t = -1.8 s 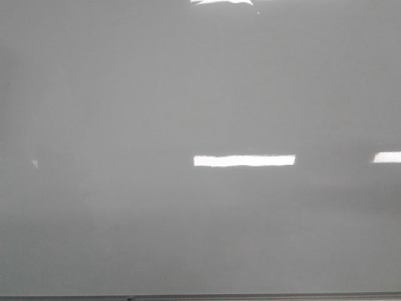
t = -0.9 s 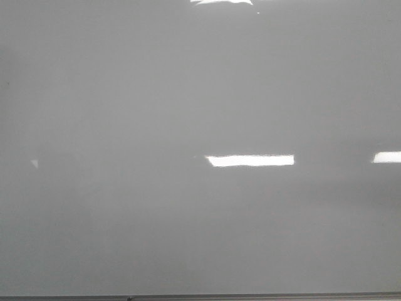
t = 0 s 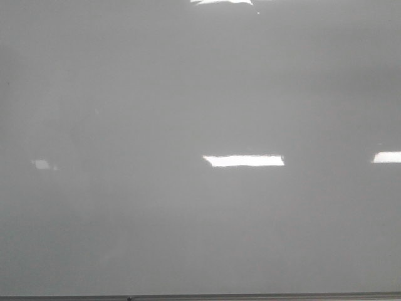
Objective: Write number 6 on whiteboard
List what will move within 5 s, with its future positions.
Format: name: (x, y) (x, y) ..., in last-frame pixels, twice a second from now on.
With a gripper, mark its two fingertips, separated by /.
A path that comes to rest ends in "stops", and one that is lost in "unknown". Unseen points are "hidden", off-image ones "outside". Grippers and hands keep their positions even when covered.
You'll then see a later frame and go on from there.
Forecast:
whiteboard marker with taped black grip: hidden hidden hidden hidden hidden hidden hidden (59, 53) (101, 60) (138, 66) (141, 66)
left gripper: outside outside outside outside outside outside outside (34, 105)/(46, 92) (72, 121)/(87, 105) (108, 133)/(125, 115) (113, 134)/(130, 116)
right gripper: outside outside outside outside outside outside outside outside (306, 54)/(278, 35) (249, 48)/(222, 30) (202, 45)/(177, 28)

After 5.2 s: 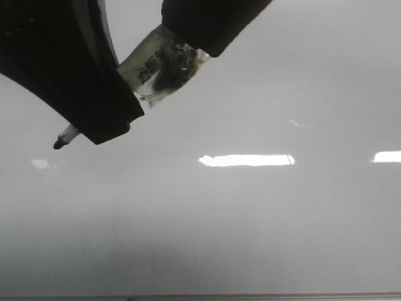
whiteboard marker with taped black grip: (142, 66) (224, 61) (368, 16) (357, 21) (333, 17) (314, 57) (303, 47) (315, 24) (327, 55) (325, 54) (323, 54)
left gripper: (113, 135)/(130, 117) (69, 85)/(85, 67) outside outside outside outside outside outside (97, 22)/(108, 6) (176, 53)/(191, 36) (256, 85)/(273, 65)
right gripper: (202, 46)/(178, 29) (273, 43)/(252, 28) (400, 12)/(400, 0) (386, 18)/(382, 5) (362, 15)/(356, 9) (337, 73)/(326, 64) (323, 70)/(312, 60) (371, 50)/(354, 34) (400, 63)/(392, 34) (400, 62)/(388, 31) (400, 62)/(385, 28)

